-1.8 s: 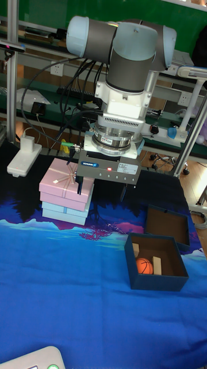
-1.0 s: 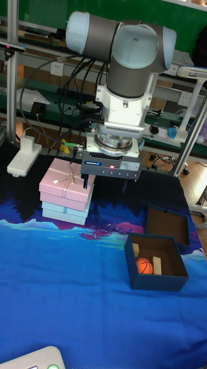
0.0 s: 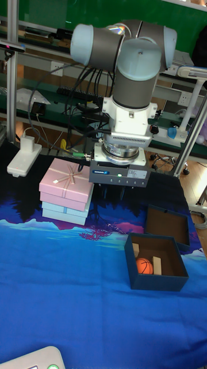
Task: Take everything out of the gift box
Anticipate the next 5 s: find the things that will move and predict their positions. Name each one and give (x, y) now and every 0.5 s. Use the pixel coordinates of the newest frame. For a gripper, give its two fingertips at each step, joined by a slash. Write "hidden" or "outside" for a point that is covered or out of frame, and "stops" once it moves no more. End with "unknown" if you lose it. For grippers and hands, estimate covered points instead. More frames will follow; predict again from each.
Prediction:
robot gripper: (104, 198)/(121, 199) (109, 205)/(115, 206) (111, 208)/(115, 208) (115, 207)/(119, 208) (116, 206)/(120, 206) (110, 202)/(114, 202) (105, 197)/(109, 198) (104, 193)/(108, 194) (103, 185)/(107, 186) (101, 181)/(105, 182) (109, 190)/(113, 191)

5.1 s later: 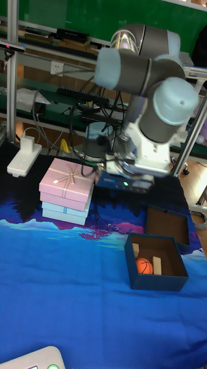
small orange basketball: (143, 268) (143, 268) (143, 268) (143, 268) (143, 268) (143, 268) (144, 268) (145, 269) (149, 268) (151, 264) (152, 260)
robot gripper: (111, 192)/(115, 193) (140, 233)/(147, 233) (150, 256)/(167, 257) (146, 264)/(173, 266) (142, 266)/(172, 267) (139, 267)/(170, 269) (137, 268)/(168, 271) (137, 269)/(166, 272) (140, 267)/(162, 271) (142, 264)/(163, 268) (143, 260)/(164, 264)

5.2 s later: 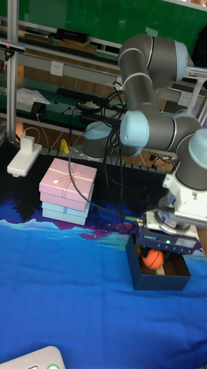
small orange basketball: (153, 259) (135, 256) (118, 254) (103, 252) (100, 256) (97, 259) (95, 261) stops
robot gripper: (144, 258)/(164, 263) (127, 256)/(147, 259) (110, 254)/(130, 255) (95, 253)/(115, 252) (92, 256)/(112, 255) (89, 260)/(109, 259) (87, 263)/(107, 261) (88, 263)/(108, 261) (88, 264)/(108, 261) (86, 264)/(109, 260) (94, 258)/(118, 254)

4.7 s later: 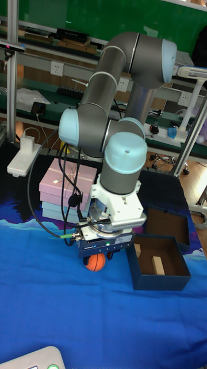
robot gripper: (85, 265)/(109, 260) (100, 254)/(125, 250) (115, 249)/(137, 247) (130, 248)/(148, 248) (144, 246)/(158, 249) (141, 250)/(155, 253) (139, 254)/(153, 257) stops

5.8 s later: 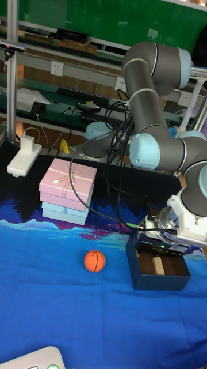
robot gripper: (140, 254)/(154, 257) (140, 254)/(155, 257) (139, 253)/(154, 256) (138, 252)/(153, 255) (138, 252)/(153, 255) (141, 252)/(155, 255) (145, 255)/(160, 258) (145, 252)/(159, 255) (144, 247)/(158, 250) (141, 250)/(155, 253) (139, 255)/(153, 259)

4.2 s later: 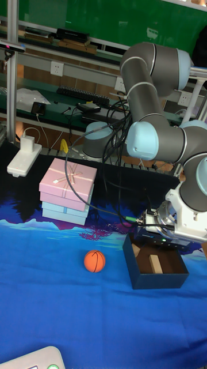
robot gripper: (143, 246)/(157, 249) (139, 252)/(153, 256) (141, 256)/(155, 260) (141, 257)/(155, 260) (138, 255)/(152, 258) (135, 254)/(149, 257) (137, 254)/(151, 257) (137, 255)/(151, 258) (136, 257)/(150, 260) (135, 258)/(149, 262) (135, 256)/(149, 260)

